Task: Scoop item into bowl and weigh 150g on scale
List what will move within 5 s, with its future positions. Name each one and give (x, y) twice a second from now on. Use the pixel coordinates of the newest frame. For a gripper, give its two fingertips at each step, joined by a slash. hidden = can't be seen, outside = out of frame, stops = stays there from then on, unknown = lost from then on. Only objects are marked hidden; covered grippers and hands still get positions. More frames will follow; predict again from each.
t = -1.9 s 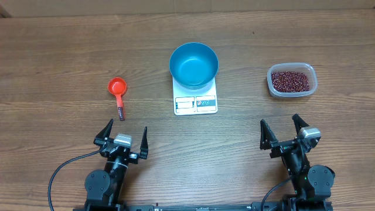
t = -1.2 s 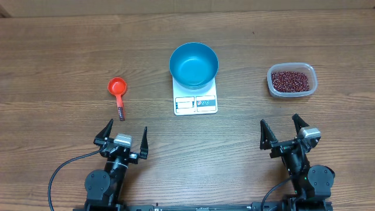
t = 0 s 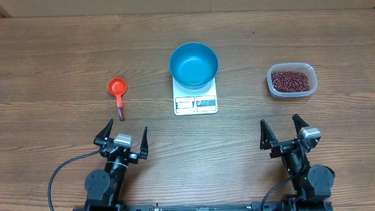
robot's left gripper: (114, 121)/(145, 128) (114, 121)/(145, 128) (114, 121)/(145, 128) (114, 121)/(145, 128) (114, 121)/(145, 128) (114, 121)/(145, 128) (114, 121)/(145, 128) (114, 121)/(145, 128) (112, 112)/(145, 120) (118, 100)/(149, 108) (128, 90)/(157, 96)

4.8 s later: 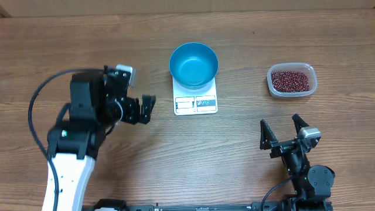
red measuring scoop: (118, 94) (118, 94) (118, 94) (118, 94) (118, 88) (118, 77) (119, 72) (133, 83) (156, 81) (174, 84) (191, 89)
robot's left gripper: (125, 92)/(154, 99) (123, 90)/(151, 93) (102, 82)/(121, 80) (107, 82)/(122, 81) (111, 86)/(119, 86) (114, 84)/(114, 84) (105, 70)/(105, 70) (121, 90)/(121, 90) (143, 81)/(143, 80) (157, 83)/(157, 82) (176, 93)/(176, 93)
robot's right gripper: (264, 121)/(293, 115) (264, 121)/(293, 115) (264, 121)/(293, 115) (264, 121)/(293, 115) (264, 121)/(293, 115) (264, 121)/(293, 115) (264, 121)/(293, 115) (259, 123)/(285, 116) (250, 130)/(269, 118) (243, 101)/(256, 94) (230, 95)/(236, 97)

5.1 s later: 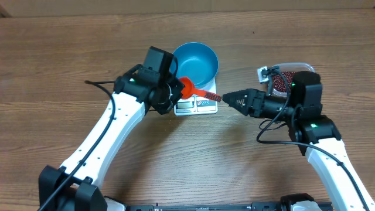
red measuring scoop: (195, 90) (199, 93) (204, 96) (206, 96) (208, 96) (212, 96) (233, 92) (262, 88) (283, 87) (284, 89) (285, 91)
robot's left gripper: (179, 95)/(179, 95) (185, 98)/(185, 98) (191, 101)/(192, 100) (192, 100)/(192, 100) (187, 105)/(200, 92) (176, 98)/(195, 85) (176, 82)/(193, 81) (206, 100)/(206, 100) (208, 108)/(208, 108) (204, 101)/(205, 101) (200, 97)/(200, 97)
robot's right gripper: (224, 98)/(230, 99) (213, 102)/(219, 104) (214, 100)/(218, 102) (218, 100)/(218, 100) (218, 100)/(218, 100) (219, 99)/(219, 99) (245, 95)/(245, 95) (288, 91)/(288, 91) (291, 94)/(291, 94) (292, 96)/(292, 96) (292, 97)/(292, 97)

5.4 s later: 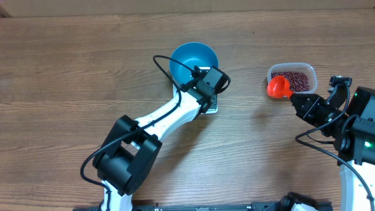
red measuring scoop: (285, 91) (285, 91) (285, 91) (285, 93) (285, 93) (285, 93) (285, 93) (285, 93) (295, 85) (305, 77) (311, 75)
robot's left gripper: (201, 97)/(201, 97) (199, 100)/(200, 100) (200, 100)/(200, 100) (200, 101)/(200, 101) (200, 102)/(200, 102) (199, 102)/(199, 102) (200, 101)/(200, 101) (208, 96)/(208, 96) (188, 78)/(189, 78) (169, 79)/(170, 79) (170, 94)/(170, 94)
robot's right gripper: (292, 97)/(292, 97) (292, 97)/(292, 97) (292, 97)/(292, 97) (292, 98)/(292, 98) (292, 98)/(292, 98) (292, 98)/(292, 98) (292, 98)/(292, 98) (292, 98)/(292, 98) (297, 94)/(297, 94) (318, 75)/(318, 75) (316, 83)/(316, 83)

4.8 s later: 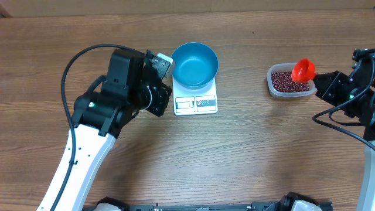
red measuring scoop: (309, 74) (312, 76) (313, 74) (313, 74) (313, 74) (315, 73) (317, 72) (317, 68) (316, 74) (311, 80) (305, 82)
robot's left gripper: (168, 90)/(169, 90) (170, 97)/(171, 97) (170, 108)/(170, 108) (156, 100)/(181, 115) (154, 98)/(179, 115) stops
robot's right gripper: (316, 80)/(316, 80) (319, 80)/(319, 80) (319, 77)/(319, 77) (319, 77)/(319, 77) (319, 77)/(319, 77) (320, 77)/(320, 77) (321, 77)/(321, 77) (324, 66)/(324, 66) (324, 73)/(324, 73) (314, 81)/(314, 81) (305, 85)/(305, 85)

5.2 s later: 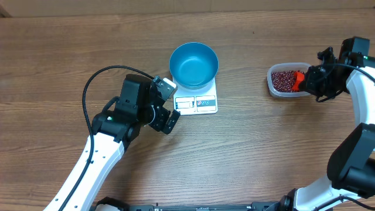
red measuring scoop: (303, 82) (296, 83) (294, 83) (293, 82) (297, 81) (304, 79) (304, 76) (299, 68) (273, 62) (237, 57) (212, 60)
robot's right gripper: (300, 87)/(300, 87) (293, 88)/(293, 88) (288, 91)/(288, 91) (284, 90)/(284, 90) (299, 91)/(299, 91) (303, 88)/(303, 88) (306, 86)/(306, 86) (306, 82)/(306, 82) (276, 76)/(276, 76) (241, 70)/(241, 70) (214, 73)/(214, 73)

